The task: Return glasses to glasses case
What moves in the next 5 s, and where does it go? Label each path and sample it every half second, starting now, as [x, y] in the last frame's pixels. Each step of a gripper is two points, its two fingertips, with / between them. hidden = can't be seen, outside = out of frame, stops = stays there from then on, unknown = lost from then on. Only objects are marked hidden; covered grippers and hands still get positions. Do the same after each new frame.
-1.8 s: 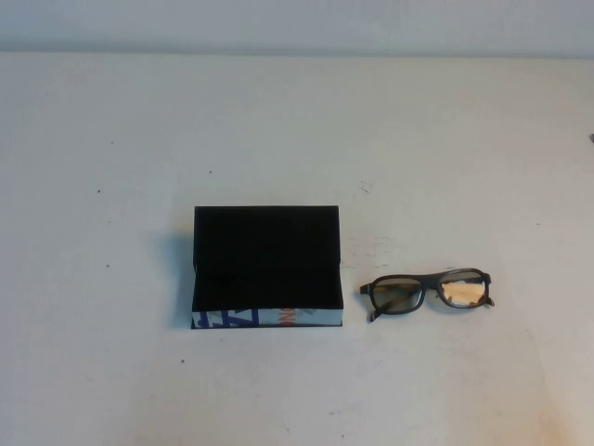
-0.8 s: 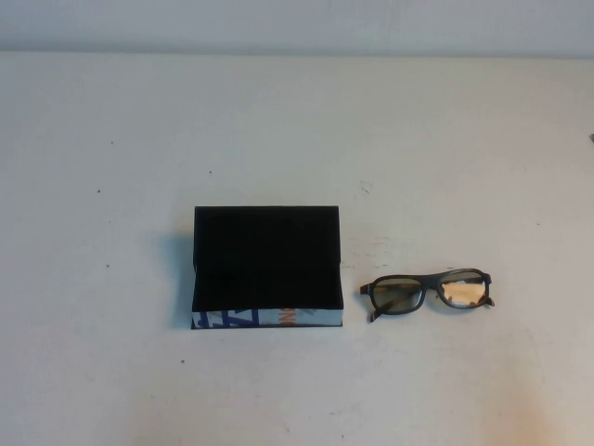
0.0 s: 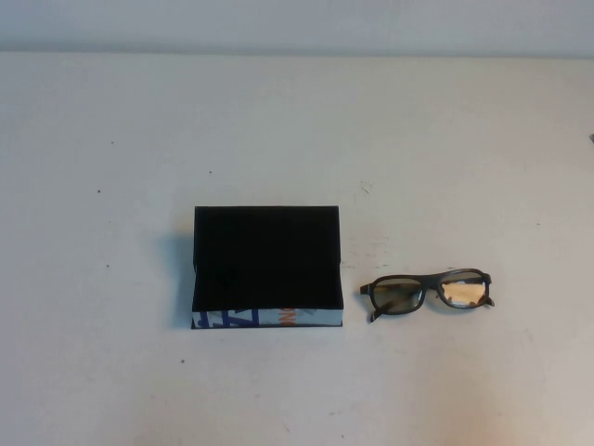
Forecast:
dark-framed glasses: [427, 292] [427, 292] [427, 292] [427, 292] [427, 292] [427, 292] [427, 292] [427, 292] [431, 301] [399, 291] [358, 275]
robot's right gripper: outside outside [478, 348]/[478, 348] [452, 324]/[451, 291] [439, 308]/[432, 270] [439, 315]/[431, 280] [431, 309]/[423, 276] [432, 315]/[424, 282] [436, 323]/[428, 294] [438, 313]/[437, 308] [424, 276]/[422, 271]

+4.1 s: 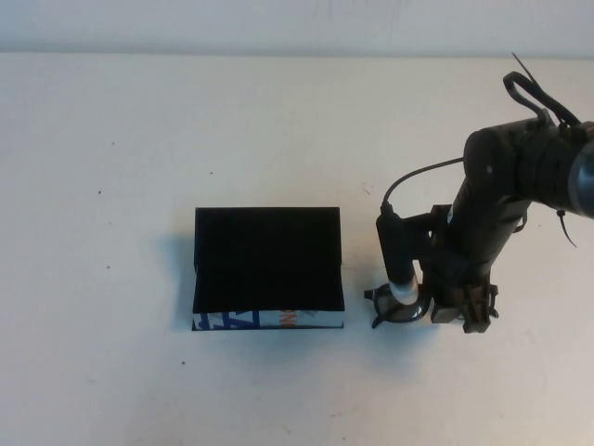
dark-framed glasses: [432, 303] [391, 287] [350, 272] [314, 273] [281, 284] [272, 294] [271, 299] [271, 300] [271, 296] [270, 291] [270, 291]
robot's right gripper: [437, 321]/[430, 296] [441, 314]/[439, 309] [396, 267]/[394, 261] [276, 274]/[275, 269] [276, 287]/[275, 282] [271, 295]/[271, 291] [271, 298]/[270, 293] [272, 293]/[269, 267] [276, 208]/[276, 205] [281, 204]/[281, 204] [304, 189]/[304, 189]

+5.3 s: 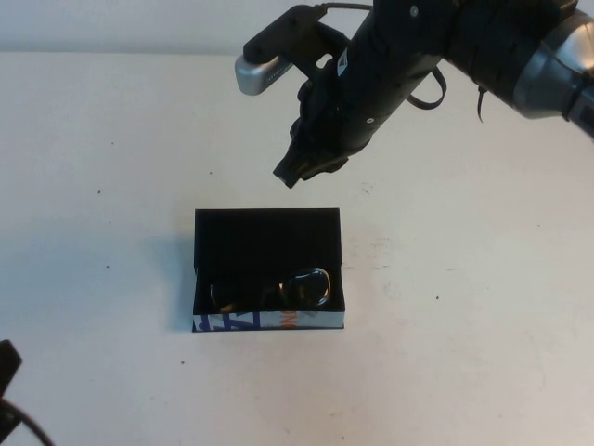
dark-framed glasses: [270, 291] [270, 291] [270, 291] [271, 294] [272, 300] [271, 304] [272, 307] [273, 310] [274, 312] stops
black glasses case: [267, 269] [267, 269] [267, 269] [268, 273] [270, 278] [270, 282] [271, 284] [272, 286] stops
robot's left gripper: [3, 351]/[3, 351] [187, 359]/[187, 359] [241, 328]/[241, 328] [243, 340]/[243, 340] [243, 351]/[243, 351] stops
robot's right gripper: [303, 169]/[303, 169] [309, 159]/[309, 159] [299, 159]/[299, 159] [302, 162]/[302, 162] [285, 165]/[285, 165] [287, 211]/[287, 211] [279, 202]/[279, 202] [272, 206]/[272, 206] [278, 214]/[278, 214] [263, 219]/[263, 219] [306, 222]/[306, 222]

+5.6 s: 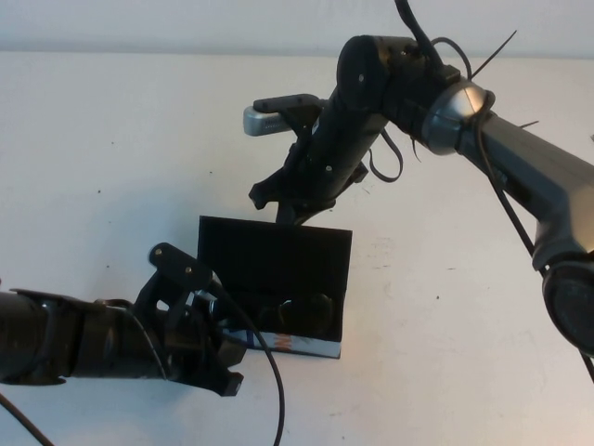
black glasses case: [270, 286] [265, 313] stops
robot's left gripper: [242, 350]/[242, 350] [242, 350]/[242, 350] [242, 350]/[242, 350] [241, 340]/[241, 340] [233, 286]/[233, 286] outside outside stops
robot's right gripper: [285, 227]/[285, 227] [275, 272]/[275, 272] [283, 307]/[283, 307] [282, 302]/[282, 302] [300, 218]/[300, 218] [433, 238]/[433, 238] [554, 346]/[554, 346] [549, 369]/[549, 369] [568, 367]/[568, 367] outside outside

